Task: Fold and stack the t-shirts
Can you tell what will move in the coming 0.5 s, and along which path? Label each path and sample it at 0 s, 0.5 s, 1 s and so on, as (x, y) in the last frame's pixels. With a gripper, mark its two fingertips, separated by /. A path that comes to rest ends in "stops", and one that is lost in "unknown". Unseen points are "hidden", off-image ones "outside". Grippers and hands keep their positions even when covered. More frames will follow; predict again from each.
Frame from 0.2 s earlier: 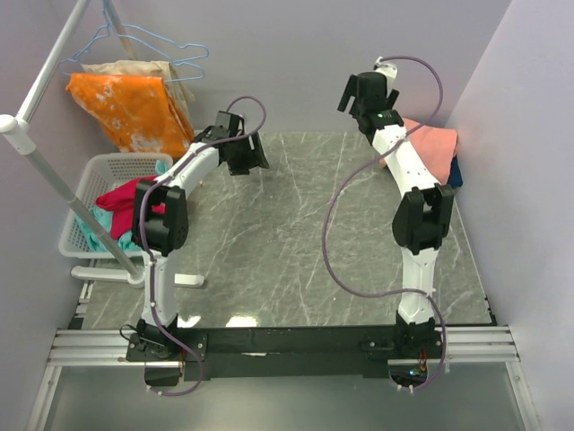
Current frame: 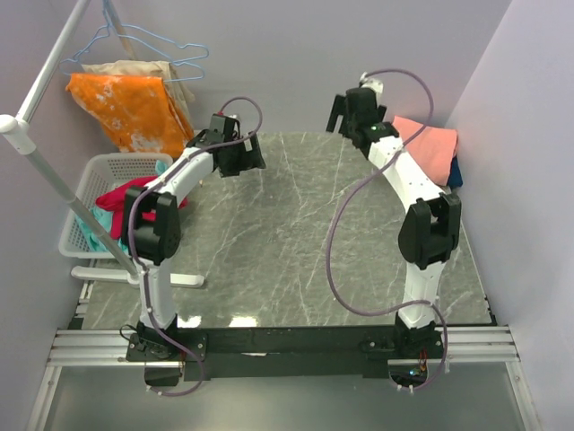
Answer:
robot's left gripper: (241, 173)/(265, 166) (224, 165)/(250, 159)
robot's right gripper: (333, 125)/(361, 131) (307, 184)/(335, 187)

